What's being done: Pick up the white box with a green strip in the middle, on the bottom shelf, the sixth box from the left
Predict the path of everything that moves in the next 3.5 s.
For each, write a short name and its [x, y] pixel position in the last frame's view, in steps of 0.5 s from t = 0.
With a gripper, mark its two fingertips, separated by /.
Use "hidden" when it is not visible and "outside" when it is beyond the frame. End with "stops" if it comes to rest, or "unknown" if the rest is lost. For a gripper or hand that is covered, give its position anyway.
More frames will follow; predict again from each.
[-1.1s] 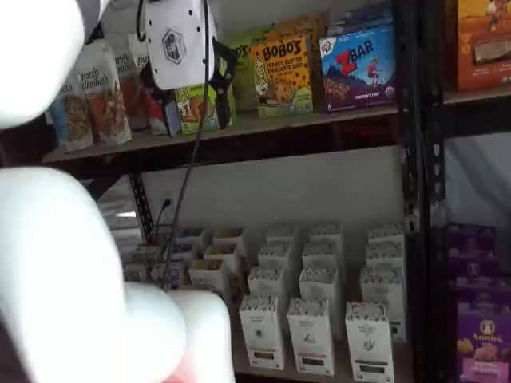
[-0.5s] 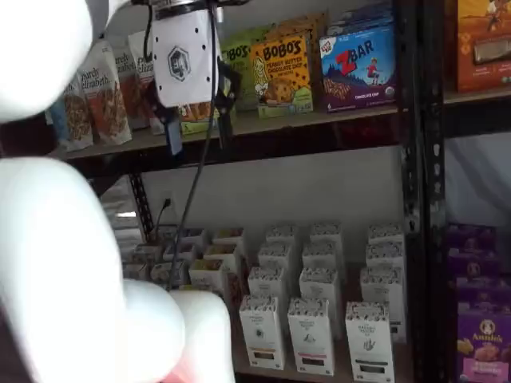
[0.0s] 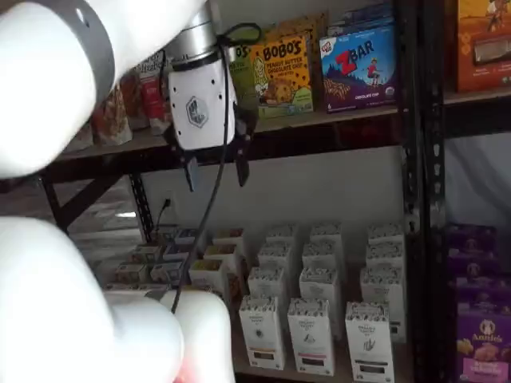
gripper: [198, 182]/[242, 178] [211, 226]/[254, 226] [236, 273]/[277, 273] [258, 303]/[298, 303] [271, 318]/[309, 319] [282, 317]/[318, 318] [301, 327]/[336, 327] [320, 327]/[354, 328]

